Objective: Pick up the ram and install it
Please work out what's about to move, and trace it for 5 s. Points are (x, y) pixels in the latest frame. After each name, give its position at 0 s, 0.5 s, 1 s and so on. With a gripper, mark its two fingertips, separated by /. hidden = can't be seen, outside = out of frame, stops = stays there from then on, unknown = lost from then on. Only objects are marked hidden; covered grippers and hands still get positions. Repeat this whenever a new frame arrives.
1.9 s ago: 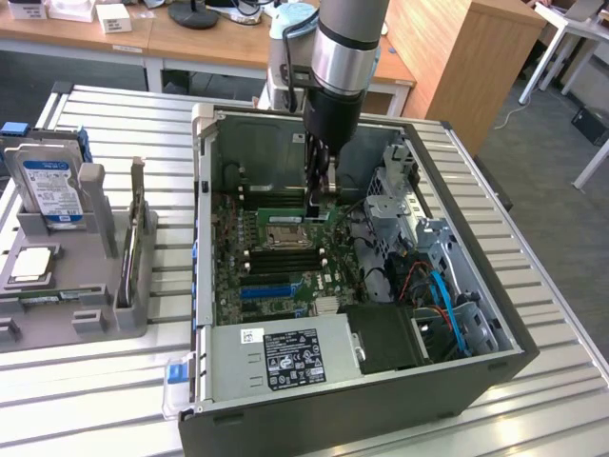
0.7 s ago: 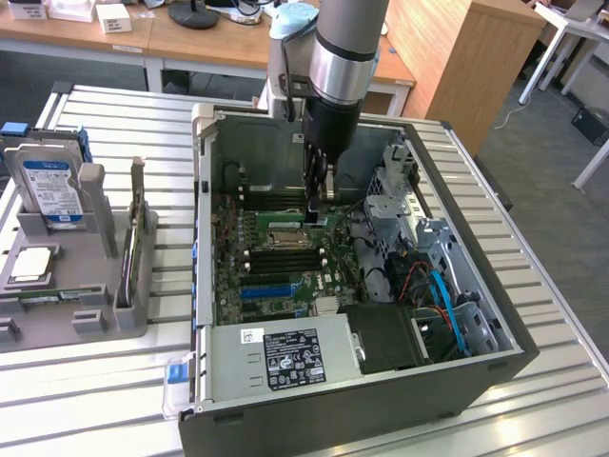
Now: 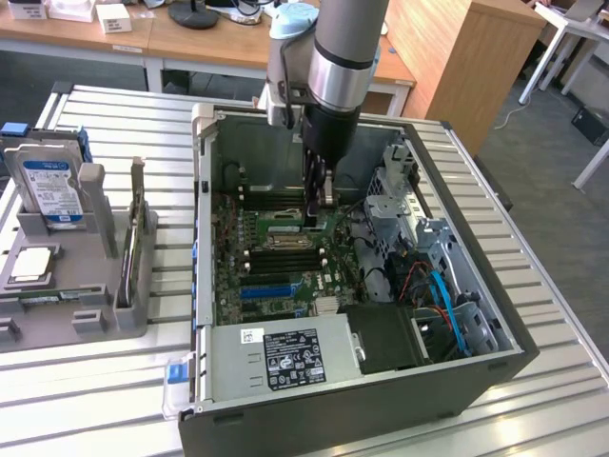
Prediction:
green RAM stick: (291, 227) (291, 230) (290, 232) (290, 235) (290, 237) (289, 239) stops
black robot gripper: (310, 228)/(310, 224) (310, 230)/(310, 226) (309, 232)/(309, 228) (308, 235)/(308, 231) (308, 237)/(308, 233) (307, 239)/(307, 235) stops

